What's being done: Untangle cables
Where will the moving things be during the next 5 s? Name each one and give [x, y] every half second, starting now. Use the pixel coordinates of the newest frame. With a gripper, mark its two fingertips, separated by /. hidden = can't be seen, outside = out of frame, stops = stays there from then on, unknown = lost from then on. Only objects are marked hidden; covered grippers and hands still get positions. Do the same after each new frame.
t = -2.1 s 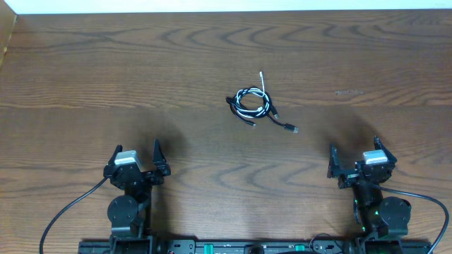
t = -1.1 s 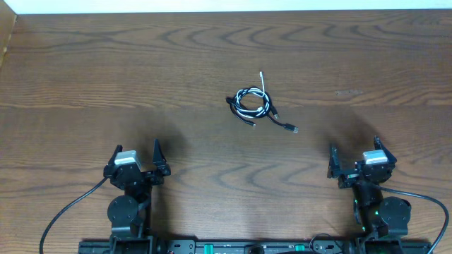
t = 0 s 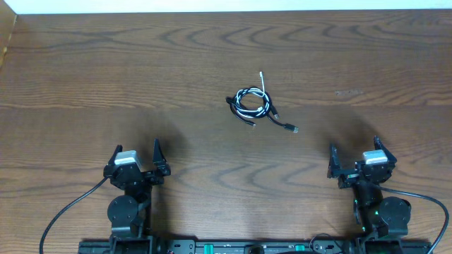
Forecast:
black cable: [254, 109] [254, 109] [254, 109] [254, 109] [254, 109] [254, 109] [254, 109] [254, 109] [255, 109] [257, 109] [264, 112]
white cable: [253, 101] [253, 101] [253, 101] [253, 101] [253, 101] [253, 101] [253, 101] [253, 101] [253, 101] [255, 101] [262, 104]
robot's left gripper: [123, 147]/[158, 142] [123, 147]/[158, 142] [123, 147]/[157, 142] [122, 129]/[158, 126] [144, 97]/[180, 97] [188, 86]/[213, 82] [215, 100]/[235, 87] [227, 107]/[240, 96] [227, 107]/[235, 100] [228, 107]/[236, 100] [238, 105]/[240, 103]
robot's right gripper: [331, 144]/[371, 138] [331, 144]/[371, 138] [331, 144]/[371, 138] [330, 144]/[370, 135] [334, 127]/[376, 118] [328, 106]/[367, 101] [318, 108]/[345, 106] [320, 109]/[347, 107] stops

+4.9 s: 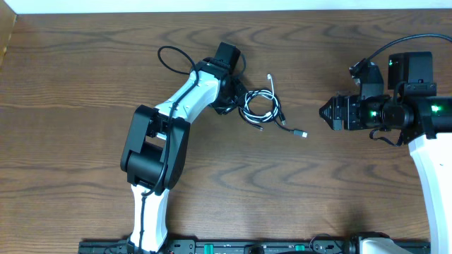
black cable: [263, 111] [267, 113] [272, 115] [273, 113] [266, 106] [258, 99] [252, 95] [246, 95] [242, 94] [233, 95] [228, 99]
white cable: [261, 104] [266, 105] [272, 106] [273, 105] [267, 98] [261, 91] [255, 88] [249, 90] [243, 89] [234, 87] [230, 92]
robot's left gripper: [238, 105]/[240, 103] [242, 106]/[248, 101] [251, 104]/[256, 100] [252, 103]/[253, 102] [254, 80]/[255, 80] [257, 72]/[258, 72] [245, 66]/[246, 65] [243, 64]/[244, 63] [243, 60]/[244, 59] [243, 60]/[244, 59] [240, 63]/[240, 62]
robot's right gripper: [320, 111]/[348, 110] [321, 111]/[348, 110] [321, 112]/[349, 111] [320, 113]/[348, 111] [318, 97]/[346, 98] [300, 79]/[317, 81] [263, 70]/[275, 72] [243, 70]/[253, 73] [239, 65]/[247, 70] [231, 69]/[233, 71] [248, 75]/[248, 75]

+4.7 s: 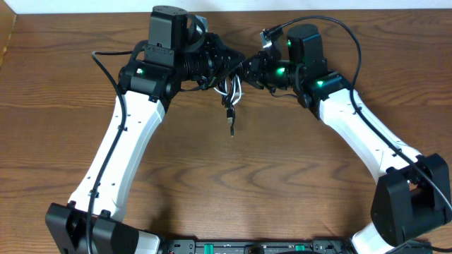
black cable: [230, 96] [226, 101] [226, 102] [234, 99] [236, 100] [231, 99] [221, 99] [224, 94] [243, 78] [252, 68] [256, 69]
white cable: [230, 87] [230, 97] [234, 102] [240, 98] [240, 99] [236, 99] [228, 97] [232, 91] [252, 77] [263, 68] [265, 70]
robot's left gripper: [243, 58]/[244, 57] [238, 75]/[238, 74] [235, 84]/[236, 84] [236, 79]/[237, 78] [237, 75]/[238, 74] [237, 75]/[238, 74] [235, 74]/[236, 73] [233, 73]/[234, 73] [242, 61]/[243, 61] [257, 54]/[258, 54] [259, 57]/[259, 57]
robot's right gripper: [231, 72]/[231, 72] [284, 79]/[284, 79] [309, 76]/[313, 78] [271, 78]/[280, 82] [244, 90]/[254, 95] [237, 88]/[237, 88] [303, 59]/[303, 59] [356, 59]/[356, 59] [327, 72]/[340, 77] [295, 76]/[310, 75] [287, 61]/[295, 66]

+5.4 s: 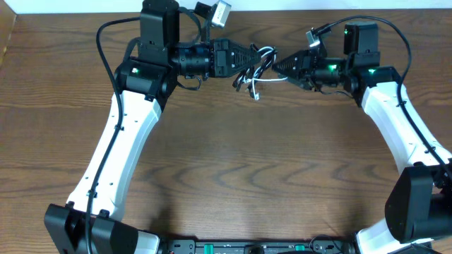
black cable: [254, 68] [256, 69] [264, 70] [287, 86] [299, 109] [294, 124] [288, 121] [286, 112] [284, 103] [297, 118] [302, 128]
white cable: [263, 72] [264, 72] [271, 73] [294, 87] [304, 102] [297, 106] [295, 107] [295, 106] [295, 105] [310, 123] [312, 135]
robot's left gripper: [259, 57]/[259, 57] [259, 57]/[259, 57] [259, 57]/[259, 57] [262, 61]/[262, 60] [261, 63]/[262, 63] [250, 80]/[250, 80] [246, 86]/[247, 86] [248, 94]/[249, 94] [252, 97]/[253, 97] [258, 103]/[259, 103] [280, 116]/[283, 118]
robot's right gripper: [273, 67]/[277, 72] [267, 71]/[269, 73] [297, 87]/[297, 87] [341, 103]/[341, 103] [323, 90]/[323, 90] [299, 80]/[299, 80] [297, 103]/[297, 103] [280, 83]/[280, 83] [324, 92]/[324, 92] [340, 124]/[367, 134] [355, 113]/[387, 129]

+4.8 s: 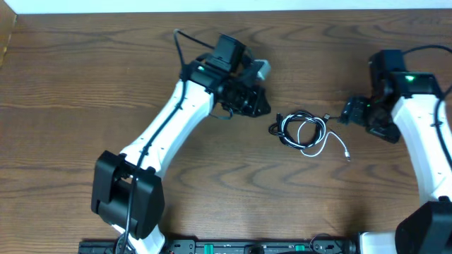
black cable: [302, 128] [302, 128] [303, 128] [304, 129] [299, 129] [288, 131] [280, 116] [276, 104] [280, 95] [288, 99] [292, 101]
white cable: [312, 135] [312, 135] [312, 135] [313, 135] [310, 136] [301, 138] [286, 121] [277, 109] [278, 104] [282, 108] [284, 111]
robot's left gripper: [268, 110]/[272, 111] [287, 112]/[291, 113] [287, 122]/[291, 123] [288, 120]/[296, 123] [281, 124]/[290, 128] [274, 129]/[276, 129] [268, 96]/[269, 96] [263, 92]/[265, 92] [273, 81]/[274, 81] [255, 63]/[256, 63] [242, 80]/[245, 79]
robot's right gripper: [346, 120]/[379, 133] [358, 112]/[390, 129] [357, 113]/[389, 128] [357, 114]/[389, 128] [356, 114]/[389, 128] [354, 113]/[386, 127] [321, 85]/[336, 89] [290, 94]/[307, 94] [283, 104]/[300, 108] [299, 110]/[315, 116] [303, 112]/[303, 112]

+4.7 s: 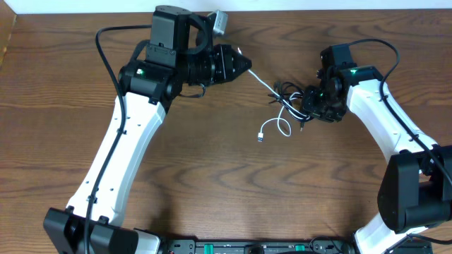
black cable: [291, 101] [293, 102] [294, 103] [296, 104] [298, 104] [295, 107] [295, 114] [295, 129] [293, 114] [292, 99] [295, 96]
white cable: [283, 109] [284, 112] [285, 115] [286, 117] [287, 117] [287, 119] [288, 121] [299, 132] [295, 119] [292, 104] [294, 103]
robot's left gripper: [249, 65]/[250, 65] [234, 88]/[251, 89] [236, 94]/[259, 91] [262, 106]/[284, 110] [277, 100]/[298, 102] [264, 97]/[277, 116] [269, 112]/[276, 131] [275, 123]/[281, 140] [271, 120]/[279, 134] [266, 104]/[281, 121] [265, 98]/[278, 118]
robot's right gripper: [302, 110]/[312, 114] [297, 114]/[297, 114] [300, 114]/[301, 114] [301, 114]/[302, 114] [303, 113]/[305, 114] [304, 115]/[306, 116] [303, 115]/[306, 116] [303, 115]/[306, 116] [296, 102]/[296, 102] [305, 88]/[305, 88] [304, 87]/[304, 87]

